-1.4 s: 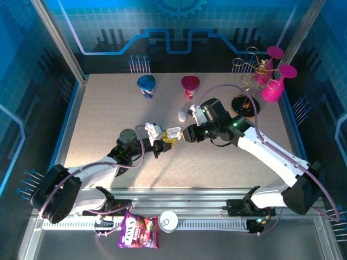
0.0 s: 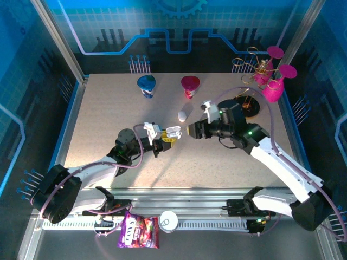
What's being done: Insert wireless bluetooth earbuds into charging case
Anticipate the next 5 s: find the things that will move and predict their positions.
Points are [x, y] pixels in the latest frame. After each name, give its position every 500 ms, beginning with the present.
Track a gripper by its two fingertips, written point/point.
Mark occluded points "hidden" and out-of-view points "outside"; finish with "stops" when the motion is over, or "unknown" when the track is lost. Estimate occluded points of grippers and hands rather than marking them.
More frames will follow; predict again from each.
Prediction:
robot's right gripper: [189, 127]/[198, 124] [208, 129]/[216, 130] [209, 125]/[214, 125] [209, 131]/[213, 130] [209, 131]/[213, 130] [209, 126]/[213, 125] [196, 123]/[198, 122] [175, 129]/[176, 127] [167, 132]/[168, 130] [166, 131]/[168, 129] [168, 130]/[172, 127]

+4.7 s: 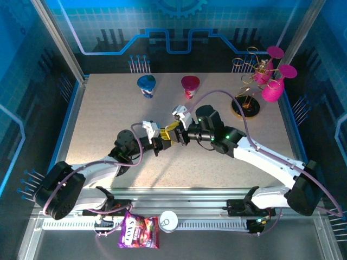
white earbud charging case: [172, 132] [171, 131] [171, 133] [172, 136] [173, 139] [174, 142] [181, 143] [188, 143] [194, 144] stops
robot's left gripper: [175, 132]/[176, 136] [174, 132]/[176, 135] [174, 134]/[176, 137] [174, 136]/[175, 140] [175, 139]/[176, 143] [177, 144]/[177, 148] [169, 131]/[176, 150] [168, 135]/[177, 153] [134, 119]/[152, 129] [114, 124]/[133, 127] [113, 120]/[132, 121]
robot's right gripper: [167, 131]/[169, 128] [168, 131]/[172, 127] [174, 119]/[184, 113] [173, 126]/[184, 120] [179, 138]/[188, 129] [179, 146]/[180, 143] [193, 135]/[195, 134] [196, 144]/[200, 145] [204, 127]/[222, 126] [227, 126]/[246, 126] [226, 122]/[244, 121]

